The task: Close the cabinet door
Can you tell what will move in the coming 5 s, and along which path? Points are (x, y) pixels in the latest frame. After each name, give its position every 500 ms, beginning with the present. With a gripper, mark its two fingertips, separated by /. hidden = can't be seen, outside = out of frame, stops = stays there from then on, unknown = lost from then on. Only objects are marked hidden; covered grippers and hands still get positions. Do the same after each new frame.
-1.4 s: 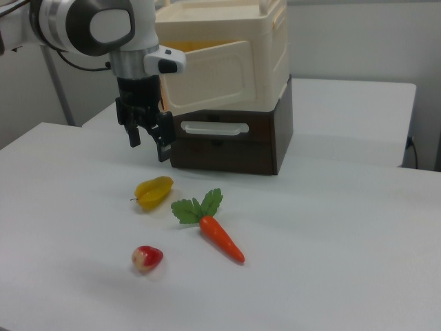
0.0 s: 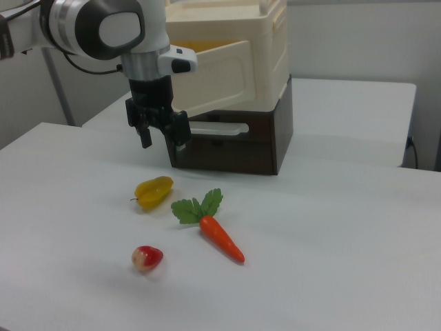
cream cabinet door: (206, 83) (206, 83) (206, 83) (206, 83) (206, 82) (205, 78) (204, 74) stops
black robot gripper: (147, 147)/(181, 150) (159, 150)/(178, 152) (172, 154)/(175, 154) (190, 136)/(193, 136) (197, 120)/(200, 120) (188, 107)/(192, 107) (179, 95)/(183, 95) (178, 84)/(182, 84) (177, 80)/(181, 80) (174, 90)/(177, 91) (168, 106)/(179, 107)

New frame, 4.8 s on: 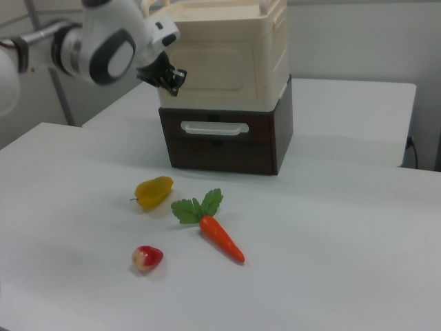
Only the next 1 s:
black robot gripper: (172, 95)/(176, 96) (164, 117)/(183, 120) (156, 139)/(191, 144)

